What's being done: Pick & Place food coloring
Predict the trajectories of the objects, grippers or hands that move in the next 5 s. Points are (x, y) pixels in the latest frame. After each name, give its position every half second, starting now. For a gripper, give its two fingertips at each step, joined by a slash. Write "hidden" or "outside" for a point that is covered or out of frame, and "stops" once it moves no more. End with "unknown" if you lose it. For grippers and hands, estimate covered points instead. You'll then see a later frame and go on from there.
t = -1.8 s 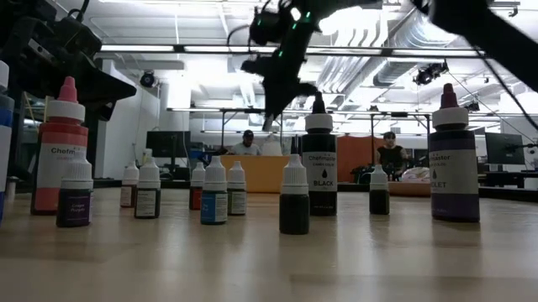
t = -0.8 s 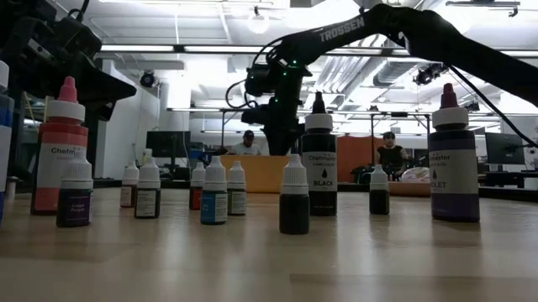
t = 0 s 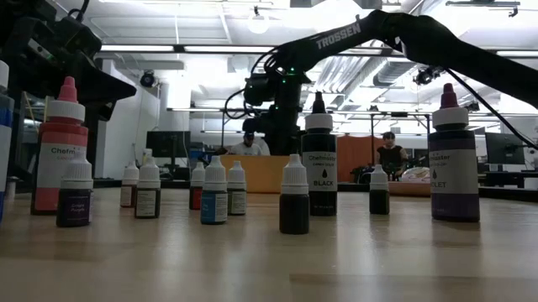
right gripper: (274, 171)/(280, 172) (270, 170)/(281, 171) (268, 155)/(279, 156) (272, 116)/(271, 115) (282, 83)/(276, 77) (310, 65)/(305, 57) (356, 57)/(351, 49) (407, 80)/(399, 72) (391, 107)/(386, 99) (383, 127)/(377, 122) (381, 146)/(373, 145)

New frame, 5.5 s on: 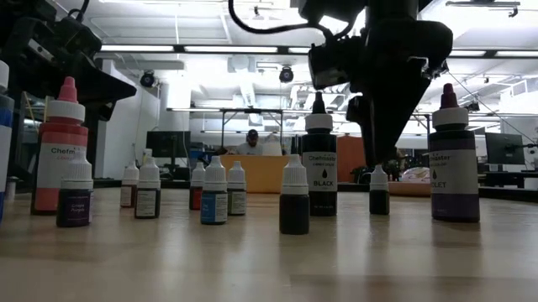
small dark dropper bottle with white cap: (379, 190) (379, 190) (379, 190) (379, 190) (378, 177) (362, 122) (310, 112) (269, 116) (277, 138) hidden hidden
right gripper: (378, 164)/(370, 168) (380, 176)/(370, 177) (382, 180)/(372, 180) (381, 182)/(376, 181) (379, 169)/(376, 168) (362, 116)/(361, 114) (308, 107)/(311, 107) (266, 110)/(273, 112) (275, 134)/(282, 135) (258, 160)/(265, 161) (256, 151)/(264, 152)

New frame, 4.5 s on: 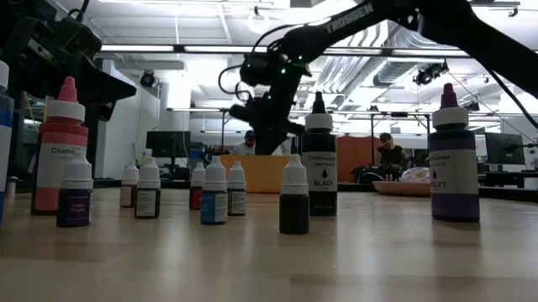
right gripper: (258, 160)/(265, 161) (256, 151)/(264, 152) (254, 142)/(264, 144) (269, 121)/(277, 123) (310, 85)/(312, 83) (351, 48)/(347, 44) (440, 72)/(431, 65) (477, 108)/(468, 102) (488, 126)/(472, 127) (477, 127)/(462, 129) (461, 125)/(450, 126)

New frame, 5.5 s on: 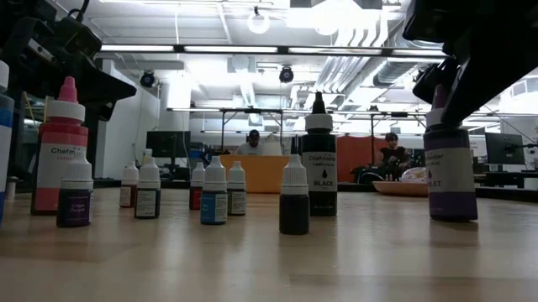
large violet food coloring bottle: (448, 156) (396, 122) (327, 55) (286, 71) (262, 107) (280, 128) (284, 144) (287, 160) stops
right gripper: (446, 123)/(437, 122) (396, 89)/(392, 88) (331, 28)/(331, 30) (287, 51)/(292, 53) (259, 92)/(268, 94) (275, 118)/(284, 118) (279, 136)/(289, 135) (282, 154)/(292, 152) (279, 152)/(295, 153) (276, 140)/(288, 141) (295, 103)/(302, 103)

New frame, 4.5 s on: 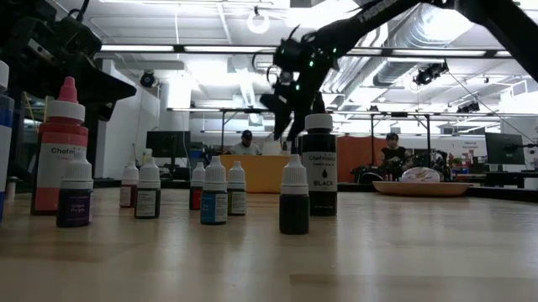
large black food coloring bottle: (319, 157) (319, 157) (319, 157) (319, 157) (319, 157) (319, 157) (316, 157) (310, 158) stops
right gripper: (276, 140)/(288, 141) (295, 103)/(302, 103) (314, 66)/(317, 65) (332, 46)/(332, 44) (347, 90)/(350, 90) (361, 135)/(369, 136) (328, 141)/(337, 146) (316, 125)/(325, 135) (307, 118)/(319, 129) (307, 120)/(318, 130) (304, 123)/(315, 130)

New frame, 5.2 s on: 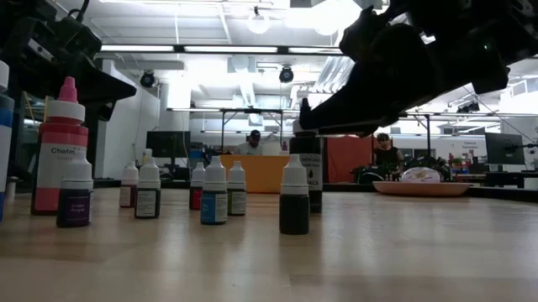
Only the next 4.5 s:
large black food coloring bottle: (305, 158) (304, 158) (285, 137) (253, 90) (254, 82) (268, 115) (266, 135) (256, 150) (268, 159) (268, 161)
right gripper: (301, 123)/(312, 130) (299, 123)/(308, 128) (279, 103)/(288, 108) (247, 60)/(258, 64) (247, 58)/(259, 62) (261, 98)/(273, 101) (260, 122)/(272, 125) (250, 137)/(261, 134) (261, 141)/(274, 141) (261, 143)/(275, 144)

